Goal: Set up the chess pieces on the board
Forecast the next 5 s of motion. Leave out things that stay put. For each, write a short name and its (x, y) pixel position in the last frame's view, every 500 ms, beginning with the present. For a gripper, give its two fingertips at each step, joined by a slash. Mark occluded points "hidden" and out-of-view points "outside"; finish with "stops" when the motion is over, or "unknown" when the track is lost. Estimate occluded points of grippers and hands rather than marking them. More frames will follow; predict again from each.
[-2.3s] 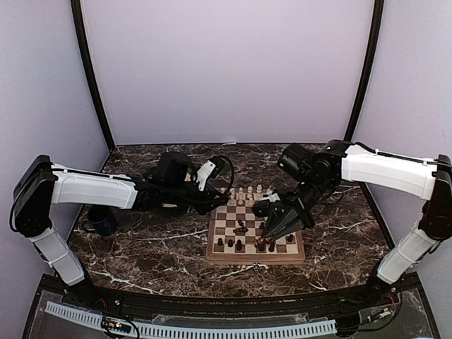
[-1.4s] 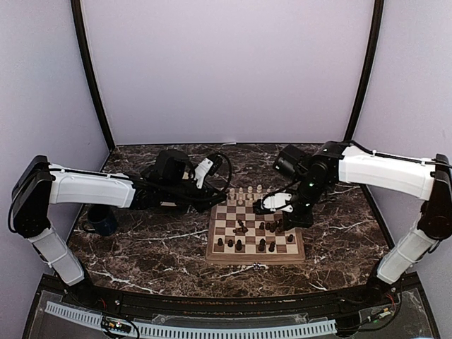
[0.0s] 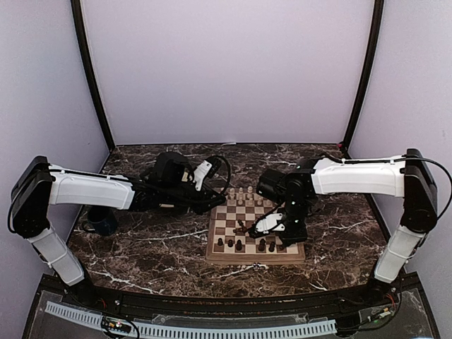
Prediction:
dark chess rook: (226, 197) (226, 197) (226, 197) (226, 197) (226, 197) (226, 198) (233, 198) (246, 198) hidden hidden hidden
robot's left gripper: (222, 198)/(224, 200) (222, 199)/(224, 201) (222, 199)/(224, 201) (222, 199)/(225, 201) (223, 199)/(225, 201) (223, 199)/(225, 201) (226, 203)/(228, 206) (246, 205)/(247, 206) (249, 210)/(250, 210) (249, 213)/(250, 212) (234, 203)/(237, 205)
robot's right gripper: (286, 244)/(286, 243) (286, 248)/(285, 243) (285, 249)/(284, 241) (282, 250)/(282, 246) (283, 248)/(283, 245) (284, 247)/(284, 243) (275, 232)/(275, 223) (260, 203)/(259, 188) (256, 214)/(251, 198) (253, 212)/(252, 208) (265, 197)/(265, 192)

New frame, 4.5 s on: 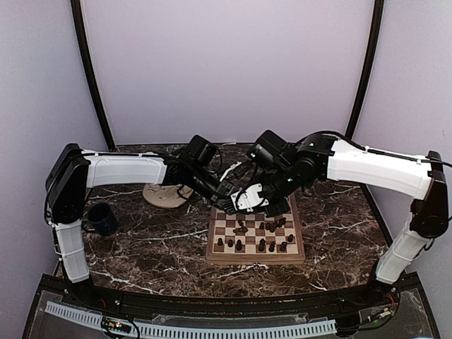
dark chess rook: hidden hidden (264, 185) (261, 187) (261, 187) (254, 198) (239, 216) hidden hidden hidden hidden
robot's left gripper: (249, 212)/(250, 212) (233, 200)/(235, 202) (250, 178)/(253, 190) (256, 178)/(260, 189) (261, 182)/(262, 186) (259, 189)/(260, 193) (227, 217)/(228, 222) (218, 241)/(219, 246) (219, 246)/(220, 250) (219, 243)/(220, 255) (218, 242)/(220, 255)
robot's right gripper: (254, 212)/(252, 207) (266, 195)/(266, 191) (263, 191)/(262, 188) (261, 193)/(261, 190) (261, 193)/(261, 190) (268, 196)/(267, 187) (290, 206)/(292, 198) stops

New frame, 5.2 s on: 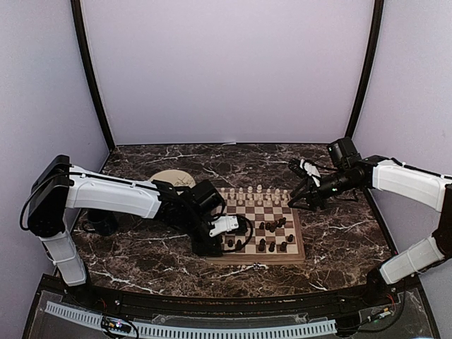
robot's left gripper: (218, 241)/(221, 255) (231, 237)/(232, 242) (233, 245)/(234, 246) (232, 242)/(233, 243) (233, 241)/(233, 242) (232, 241)/(233, 242) (232, 242)/(233, 244) (230, 224)/(232, 230) (192, 184)/(209, 194) (189, 181)/(206, 186) (193, 183)/(209, 186)
robot's right gripper: (290, 205)/(292, 196) (290, 205)/(292, 196) (290, 206)/(292, 197) (290, 206)/(292, 198) (290, 207)/(292, 198) (290, 207)/(292, 198) (290, 207)/(292, 198) (290, 202)/(292, 193) (254, 202)/(258, 194) (241, 223)/(247, 213) (241, 230)/(246, 221)

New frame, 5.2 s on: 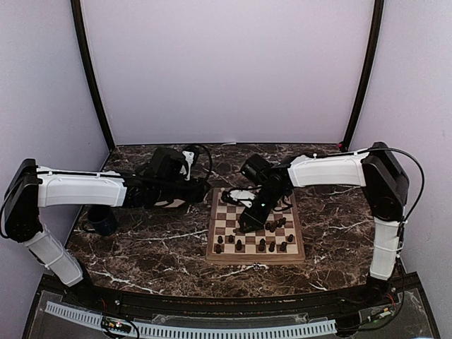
dark chess queen: (242, 227) (242, 221) (244, 217) (243, 214) (241, 213) (241, 213) (241, 211) (244, 202) (248, 192) (246, 197) (235, 187)
dark chess pawn: (237, 230) (239, 225) (243, 222) (244, 220) (242, 218) (242, 218) (242, 216) (245, 207) (251, 195) (248, 200) (238, 191)
robot's left gripper: (194, 183)/(210, 187) (196, 187)/(211, 191) (206, 193)/(220, 196) (218, 202)/(226, 198) (229, 206)/(234, 202) (236, 211)/(239, 208) (239, 209)/(240, 207) (243, 203)/(243, 202) (251, 183)/(252, 186) (246, 199)/(247, 203) (232, 174)/(236, 176)
robot's right gripper: (242, 231)/(248, 222) (246, 226)/(249, 221) (249, 225)/(250, 221) (246, 219)/(248, 216) (243, 218)/(245, 214) (243, 219)/(244, 215) (243, 220)/(245, 213) (262, 191)/(267, 186) (252, 193)/(254, 197) (253, 192)/(254, 197) (263, 183)/(267, 179)

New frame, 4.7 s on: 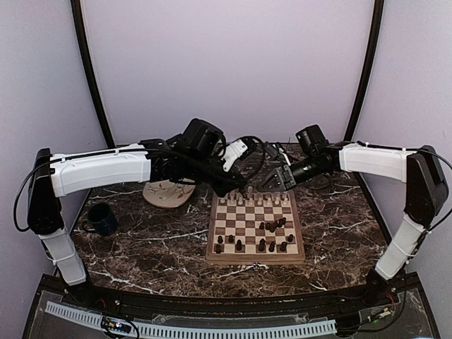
dark chess queen: (243, 191) (228, 182) (228, 180) (230, 179) (230, 179) (218, 181) (202, 183) (201, 184) (203, 184) (204, 185) (219, 199)
dark chess pawn: (245, 196) (231, 186) (232, 184) (233, 183) (234, 183) (248, 198) (267, 217) (278, 234) (280, 237) stops
robot's left gripper: (243, 180)/(245, 183) (225, 175)/(229, 176) (225, 175)/(229, 175) (229, 175)/(233, 174) (229, 176)/(233, 176) (211, 176)/(214, 176) (199, 176)/(202, 176) (200, 178)/(203, 178) (201, 179)/(205, 179) (200, 181)/(204, 182) (222, 193)/(225, 196)
robot's right gripper: (258, 189)/(261, 189) (256, 190)/(260, 182) (240, 186)/(246, 176) (235, 185)/(239, 178) (235, 184)/(237, 182) (242, 189)/(243, 187) (269, 216)/(269, 214) (279, 235)/(279, 233) (281, 239)/(281, 237) (279, 239)/(279, 234) (278, 226)/(280, 218)

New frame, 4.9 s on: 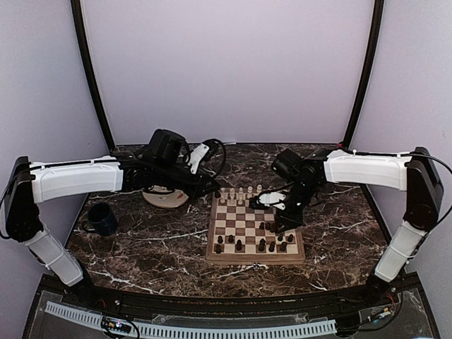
dark chess queen: (218, 194) (226, 222) hidden hidden hidden hidden hidden hidden hidden hidden hidden
robot's left gripper: (216, 185)/(219, 187) (227, 218)/(228, 222) (232, 237)/(232, 241) (231, 242)/(232, 246) (246, 238)/(246, 243) (252, 241)/(252, 246) (253, 242)/(253, 246) (255, 241)/(255, 245) (255, 238)/(255, 246) (255, 240)/(255, 249) (253, 229)/(254, 242)
robot's right gripper: (277, 231)/(278, 224) (291, 206)/(293, 199) (292, 205)/(294, 198) (291, 205)/(294, 198) (291, 206)/(294, 199) (294, 207)/(297, 199) (294, 207)/(297, 199) (294, 207)/(297, 199) (294, 207)/(297, 200) (294, 207)/(297, 200) (295, 203)/(298, 195)

